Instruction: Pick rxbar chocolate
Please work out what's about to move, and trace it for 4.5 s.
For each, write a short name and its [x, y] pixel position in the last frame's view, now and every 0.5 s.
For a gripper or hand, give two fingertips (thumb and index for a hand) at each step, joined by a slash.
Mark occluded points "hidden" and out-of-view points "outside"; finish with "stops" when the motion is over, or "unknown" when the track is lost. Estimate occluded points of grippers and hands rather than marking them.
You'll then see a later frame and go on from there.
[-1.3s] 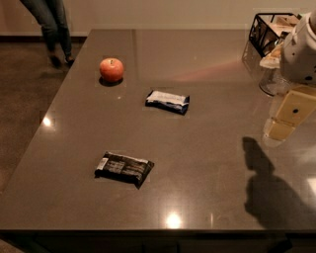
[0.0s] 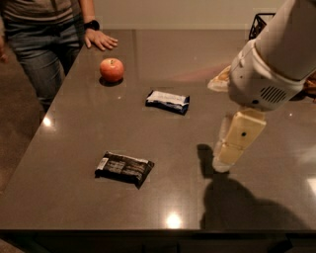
black chocolate rxbar: [124, 169] [124, 169] [124, 169] [124, 169] [124, 169] [124, 169] [124, 169] [125, 171] [147, 149] [168, 126]
robot gripper: [220, 169]/[209, 86] [171, 190]/[161, 101] [137, 202]/[132, 112] [120, 207]/[121, 120] [119, 207]/[124, 129] [122, 198]/[128, 140] [125, 188]/[131, 151] [128, 185]/[132, 159] [150, 161]/[153, 139] [171, 138]/[173, 116]
human hand on the left: [6, 60]/[2, 62] [61, 92]/[56, 105] [82, 103]/[75, 120] stops
human hand on the right: [89, 47]/[104, 50] [103, 41]/[117, 39] [113, 37]/[124, 33] [118, 36]/[127, 31] stops

